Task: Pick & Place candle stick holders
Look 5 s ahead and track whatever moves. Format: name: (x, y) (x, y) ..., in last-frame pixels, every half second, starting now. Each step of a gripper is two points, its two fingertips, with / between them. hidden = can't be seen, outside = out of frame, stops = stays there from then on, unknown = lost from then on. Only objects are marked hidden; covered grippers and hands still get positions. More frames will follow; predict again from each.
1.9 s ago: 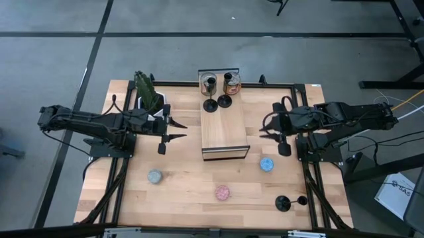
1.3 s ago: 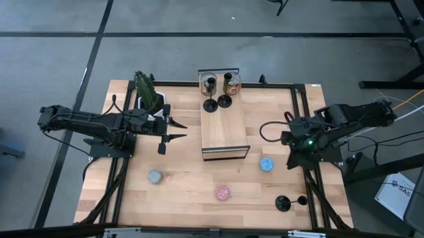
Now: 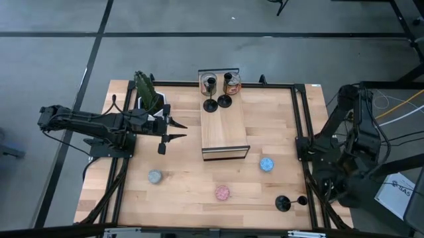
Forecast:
robot's right gripper: (324, 202)/(321, 197) (319, 204)/(316, 198) (313, 206)/(311, 197) (305, 205)/(300, 193) (301, 208)/(296, 196) (299, 205)/(296, 197) (297, 203)/(295, 198) (301, 204)/(299, 200) (308, 198)/(307, 194) (308, 196)/(307, 192) (306, 198)/(305, 188)

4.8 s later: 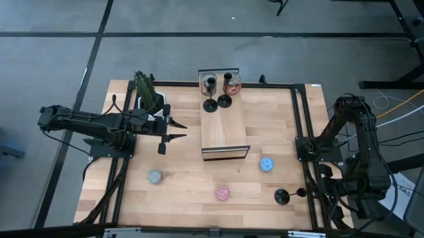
black candlestick holder: (290, 195) (290, 195) (290, 195) (290, 195) (290, 195) (286, 189) (276, 179) (270, 157) (264, 134) (253, 121) (241, 110)
robot's right gripper: (308, 196)/(307, 191) (299, 195)/(298, 184) (294, 199)/(292, 188) (293, 196)/(292, 192) (292, 194)/(292, 193) (290, 187)/(290, 186) (282, 176)/(282, 175) (274, 159)/(274, 158) (266, 133)/(266, 132) (257, 117)/(257, 116) (243, 108)/(243, 107)

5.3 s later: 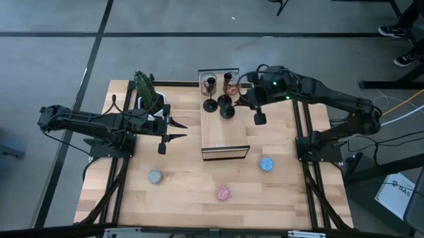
black candlestick holder: (233, 106) (227, 105) (228, 108) (228, 109) (227, 107) (225, 106) stops
robot's right gripper: (235, 105)/(235, 104) (229, 105)/(228, 104) (232, 104)/(231, 103) (229, 107)/(229, 106) (228, 107)/(228, 106) (229, 109)/(228, 104) (231, 105)/(231, 97) (241, 114)/(241, 108) (233, 127)/(233, 126) (225, 128)/(225, 128) (228, 123)/(228, 123)

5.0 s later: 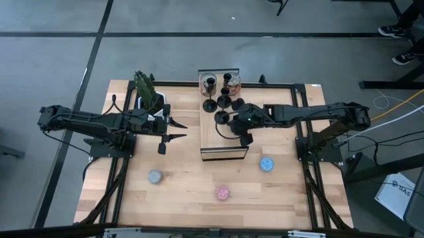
robot's right gripper: (228, 123)/(228, 123) (226, 119)/(226, 119) (232, 119)/(232, 119) (229, 122)/(229, 122) (225, 125)/(225, 125) (226, 120)/(226, 120) (228, 122)/(228, 122) (246, 135)/(246, 135) (269, 161)/(269, 161) (281, 175)/(281, 175) (282, 181)/(282, 181)

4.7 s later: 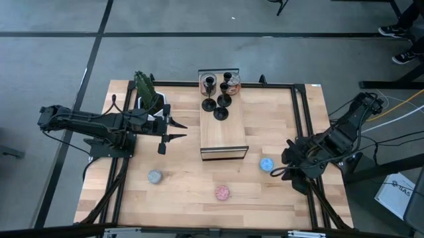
robot's right gripper: (283, 179)/(283, 179) (285, 178)/(285, 178) (285, 177)/(286, 172) (282, 175)/(287, 166) (275, 172)/(284, 160) (268, 167)/(279, 156) (263, 167)/(274, 158) (261, 168)/(273, 158) (260, 169)/(272, 159) (260, 169)/(272, 159) (259, 172)/(269, 163)

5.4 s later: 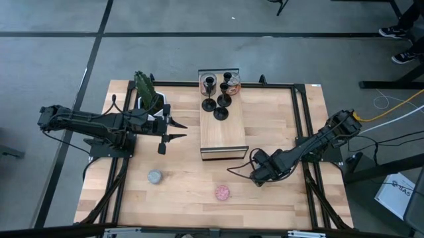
robot's right gripper: (260, 173)/(269, 165) (263, 175)/(271, 166) (266, 173)/(274, 164) (265, 170)/(272, 159) (263, 164)/(271, 152) (261, 154)/(268, 142) (245, 141)/(251, 129) (229, 130)/(234, 118) stops

